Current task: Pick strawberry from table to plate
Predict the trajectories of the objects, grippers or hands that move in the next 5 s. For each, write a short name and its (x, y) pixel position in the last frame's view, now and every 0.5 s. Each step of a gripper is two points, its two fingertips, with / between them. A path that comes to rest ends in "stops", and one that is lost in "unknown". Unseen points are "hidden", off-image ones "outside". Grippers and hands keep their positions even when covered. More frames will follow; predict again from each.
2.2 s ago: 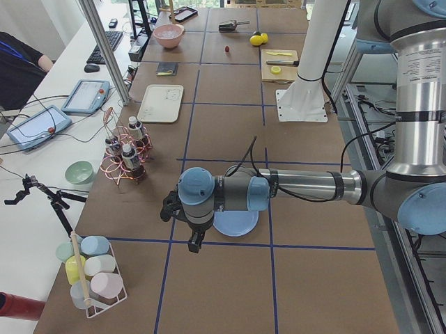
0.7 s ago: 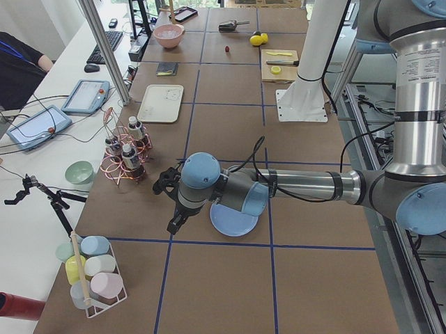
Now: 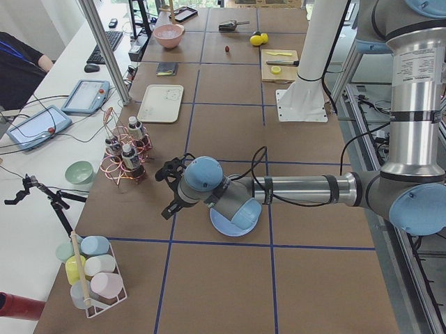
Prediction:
blue plate: (234, 215) (234, 215) (234, 215) (234, 215) (234, 210) (235, 205) (231, 185) (220, 138) (222, 105) (225, 102) (227, 101)
left gripper: (164, 218)/(169, 212) (186, 237)/(191, 231) (203, 245)/(207, 239) (215, 242)/(218, 236) (217, 237)/(220, 232) (220, 233)/(222, 227) (217, 212)/(219, 208) (205, 163)/(207, 158) (210, 118)/(212, 116) (215, 113)/(217, 111) (217, 112)/(219, 110)

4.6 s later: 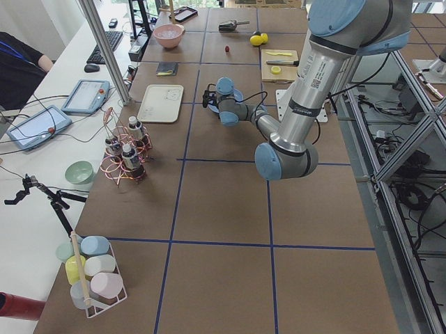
left gripper: (216, 113)/(218, 111) (217, 112)/(219, 110) (207, 122)/(209, 119) (186, 140)/(190, 137) (165, 159)/(170, 155) (167, 207)/(172, 202) (174, 244)/(178, 237) (180, 247)/(184, 241) (183, 249)/(186, 243) stops
right gripper: outside outside outside outside outside outside (220, 16)/(221, 15) (226, 32)/(227, 30) (228, 42)/(230, 40) (227, 48)/(229, 46) (226, 52)/(228, 49)

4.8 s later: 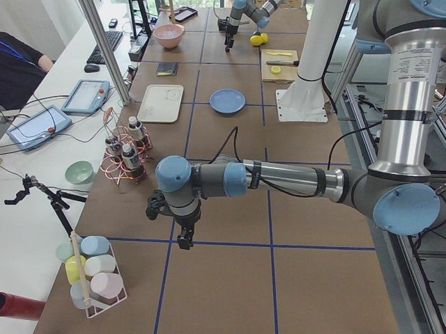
red strawberry: (227, 49) (227, 49) (227, 49) (224, 55) (220, 62) (220, 74) (224, 91) (227, 101) stops
right gripper: (226, 52)/(229, 49) (226, 52)/(228, 49) (226, 52)/(228, 49) (223, 57)/(225, 55) (219, 64)/(221, 62) (220, 76)/(222, 74) (224, 93)/(226, 90) (226, 103)/(228, 100) (227, 104)/(229, 102) (218, 84)/(220, 82) (210, 68)/(213, 65)

